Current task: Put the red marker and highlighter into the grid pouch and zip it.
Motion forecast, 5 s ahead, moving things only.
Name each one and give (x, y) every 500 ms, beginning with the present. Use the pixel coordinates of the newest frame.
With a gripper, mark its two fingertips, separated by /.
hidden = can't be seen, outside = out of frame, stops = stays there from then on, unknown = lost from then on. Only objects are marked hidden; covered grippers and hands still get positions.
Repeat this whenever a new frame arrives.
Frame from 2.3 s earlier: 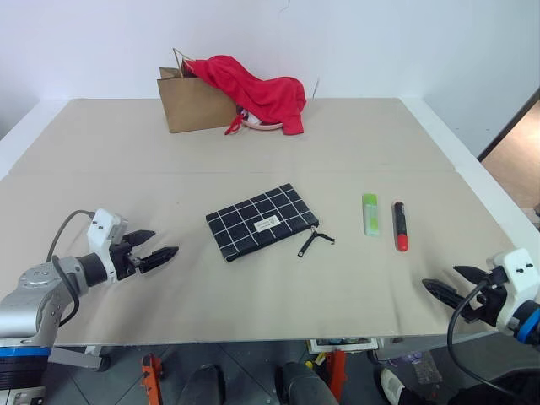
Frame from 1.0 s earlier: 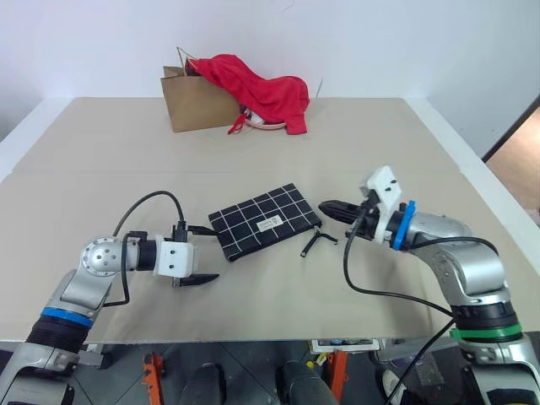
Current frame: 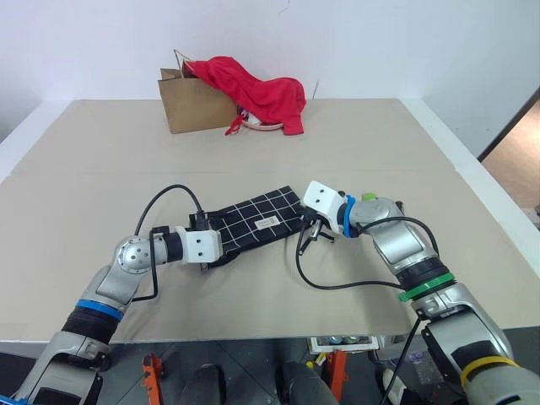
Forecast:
black grid pouch: (260, 223) (258, 218) (255, 208) (253, 199) (254, 199) (254, 198) (252, 199) (257, 201) (266, 203) (270, 207) (269, 213)
red and black marker: (401, 226) hidden hidden (401, 226) hidden hidden (401, 226) (401, 226) (401, 226) (401, 226) (392, 199)
left gripper: (236, 230)/(240, 251) (239, 232)/(241, 242) (238, 225)/(241, 231) (237, 216)/(241, 222) (239, 215)/(242, 221) (239, 214)/(242, 221) (238, 215)/(241, 222) (238, 215)/(241, 221) (243, 214)/(246, 220) (245, 218)/(248, 223) (243, 227)/(246, 232)
right gripper: (296, 211)/(294, 216) (297, 207)/(292, 216) (307, 196)/(296, 209) (319, 185)/(302, 198) (312, 189)/(303, 197) (296, 193)/(293, 197) (269, 207)/(266, 212) (282, 216)/(276, 222) (357, 218)/(342, 226) (403, 225)/(385, 233) (400, 205)/(386, 213)

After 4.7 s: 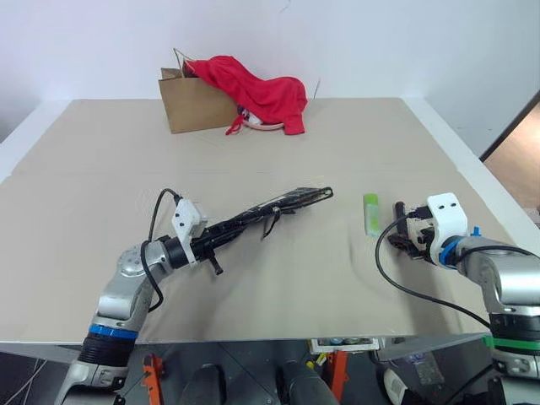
black grid pouch: (269, 211) (268, 214) (269, 215) (270, 214) (271, 217) (271, 218) (270, 219) (266, 223) (262, 219) (266, 219) (268, 219)
red and black marker: (401, 226) (387, 181) (345, 211) (336, 221) (344, 226) (345, 224) (343, 220) (291, 226) (267, 230) (279, 215) (280, 217)
left gripper: (245, 222)/(247, 227) (242, 230)/(244, 235) (242, 231)/(245, 236) (243, 235)/(245, 240) (242, 236)/(245, 241) (243, 237)/(245, 242) (243, 238)/(246, 243) (244, 240)/(246, 246) (243, 238)/(246, 243) (242, 235)/(244, 240) (241, 233)/(244, 238)
right gripper: (404, 231)/(387, 238) (398, 187)/(386, 197) (358, 209)/(354, 223) (350, 218)/(347, 231) (356, 222)/(353, 237) (357, 221)/(354, 235) (357, 216)/(354, 230) (285, 224)/(283, 234) (270, 216)/(270, 236) (357, 199)/(339, 224) (378, 219)/(357, 230)

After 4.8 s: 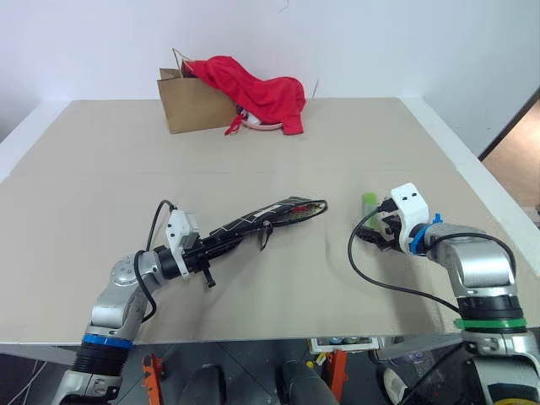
black grid pouch: (267, 219) (269, 221) (269, 221) (269, 220) (267, 220) (265, 212) (261, 206) (261, 205) (263, 206) (266, 207) (269, 208)
green highlighter: (370, 214) (369, 213) (363, 210) (347, 213) (314, 222) (286, 213) (278, 204) hidden hidden hidden hidden
left gripper: (241, 234)/(244, 239) (241, 233)/(244, 238) (242, 232)/(244, 237) (243, 233)/(246, 238) (244, 235)/(247, 240) (245, 233)/(247, 238) (237, 221)/(240, 226) (240, 216)/(242, 222) stops
right gripper: (380, 219)/(354, 232) (377, 219)/(361, 227) (372, 210)/(363, 223) (357, 208)/(351, 226) (324, 216)/(321, 232) (314, 186)/(306, 220) (305, 217)/(291, 248) (278, 219)/(264, 240) (264, 210)/(257, 219) (298, 209)/(294, 213) (330, 210)/(327, 214)

